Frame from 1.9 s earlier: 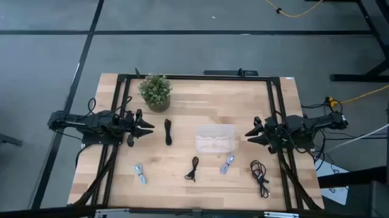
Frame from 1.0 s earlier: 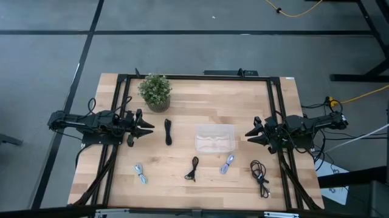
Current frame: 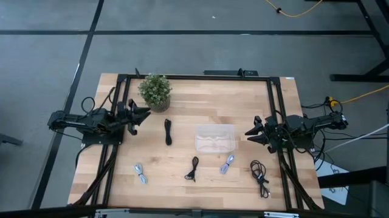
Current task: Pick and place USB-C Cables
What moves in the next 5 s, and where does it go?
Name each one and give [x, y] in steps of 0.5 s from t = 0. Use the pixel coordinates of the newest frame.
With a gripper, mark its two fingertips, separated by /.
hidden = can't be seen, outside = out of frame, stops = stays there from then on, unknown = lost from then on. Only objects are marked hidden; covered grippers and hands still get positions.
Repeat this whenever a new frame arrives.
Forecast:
robot's left gripper: [151, 109]/[151, 112] [140, 110]/[138, 115] [165, 113]/[165, 117] [164, 118]/[166, 121] [162, 127]/[165, 129] [166, 130]/[170, 132] [168, 133]/[172, 134] [167, 136]/[170, 138] [166, 137]/[169, 138] [166, 137]/[169, 138] [163, 139]/[166, 141]
robot's right gripper: [248, 139]/[245, 135] [257, 126]/[254, 121] [253, 129]/[251, 124] [251, 131]/[248, 126] stops

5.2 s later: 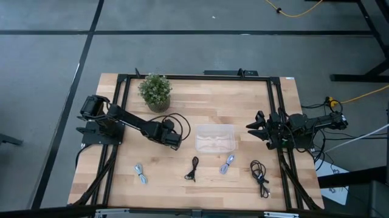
black bundled cable: hidden hidden [214, 129] [216, 134] [210, 136] stops
robot's left gripper: [163, 139]/[166, 141] [174, 132]/[174, 132] [211, 134]/[211, 134] [211, 134]/[211, 137] [186, 138]/[187, 141] [156, 147]/[159, 150] [141, 169]/[145, 170] [138, 169]/[142, 169] [140, 174]/[143, 174] stops
robot's right gripper: [248, 131]/[246, 127] [248, 131]/[247, 127] [266, 125]/[263, 119] [269, 127]/[265, 121] [270, 137]/[265, 131] [267, 137]/[263, 132] [259, 141]/[255, 136] stops

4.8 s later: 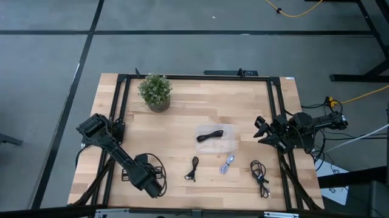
robot's left gripper: [140, 173]/[144, 173] [136, 176]/[140, 176] [135, 178]/[138, 178] [137, 179]/[140, 180] [174, 160]/[174, 161] [212, 124]/[213, 124] [213, 141]/[213, 142] [212, 141]/[212, 144] [182, 142]/[183, 145] [174, 152]/[175, 156] [173, 156]/[174, 159]
robot's right gripper: [259, 141]/[254, 137] [259, 141]/[254, 137] [259, 142]/[254, 137] [259, 142]/[254, 137] [259, 142]/[254, 137] [270, 147]/[264, 144] [297, 152]/[290, 148] [295, 152]/[287, 148] [289, 145]/[281, 141] [293, 163]/[284, 161] [291, 184]/[284, 182]

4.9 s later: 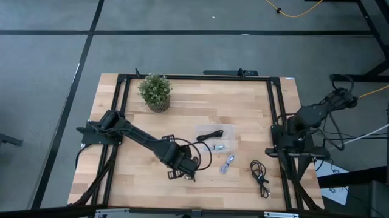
large black coiled cable: [260, 178] [260, 178] [260, 178] [260, 178] [260, 178] [260, 178] [260, 178] [259, 176] [259, 174] [248, 165] [229, 151]
robot's left gripper: [173, 155]/[174, 159] [176, 152]/[177, 155] [179, 146]/[180, 150] [179, 146]/[180, 149] [180, 146]/[181, 149] [181, 146]/[182, 149] [181, 146]/[183, 150] [182, 147]/[183, 150] [183, 147]/[184, 150] [183, 147]/[184, 151] [179, 151]/[180, 154]
robot's right gripper: [300, 181]/[291, 180] [277, 174]/[279, 170] [255, 170]/[259, 166] [262, 178]/[267, 176] [259, 181]/[264, 179] [259, 179]/[264, 178] [260, 179]/[265, 178] [258, 176]/[262, 174] [260, 173]/[261, 173] [256, 166]/[257, 165] [229, 147]/[229, 146]

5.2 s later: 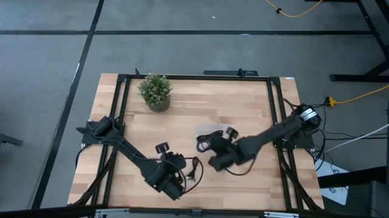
lavender bundled cable: [227, 164] [227, 164] hidden hidden hidden hidden hidden hidden hidden [217, 133] [217, 133]
robot's left gripper: [177, 154]/[178, 158] [175, 159]/[176, 162] [175, 159]/[177, 162] [177, 158]/[178, 161] [179, 158]/[180, 162] [180, 156]/[182, 159] [180, 155]/[182, 159] [180, 156]/[182, 159] [184, 157]/[186, 161] [195, 167]/[197, 169] [195, 167]/[197, 168]
robot's right gripper: [214, 144]/[214, 143] [216, 141]/[219, 136] [224, 175]/[223, 166] [228, 176]/[224, 170] [228, 168]/[224, 162] [230, 170]/[228, 167] [217, 168]/[217, 167] [215, 141]/[215, 139] [222, 146]/[223, 140] [247, 148]/[250, 143] [251, 155]/[253, 150]

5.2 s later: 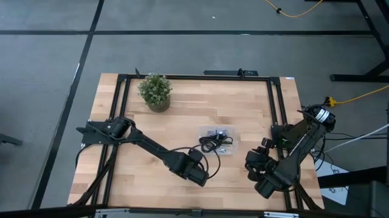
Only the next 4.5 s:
small black looped cable: hidden hidden hidden hidden [219, 131] hidden [211, 136] stops
robot's left gripper: [194, 168]/[197, 170] [193, 175]/[196, 177] [190, 178]/[190, 178] [216, 147]/[216, 147] [215, 133]/[215, 135] [213, 133]/[213, 136] [179, 148]/[179, 151] [173, 131]/[172, 134] [166, 100]/[167, 103] [158, 102]/[160, 104]
robot's right gripper: [251, 155]/[253, 150] [251, 155]/[253, 150] [250, 154]/[252, 149] [253, 156]/[256, 151] [256, 159]/[258, 154] [256, 161]/[259, 156] [255, 163]/[258, 158] [236, 145]/[240, 140] [234, 109]/[238, 105] [234, 109]/[238, 105]

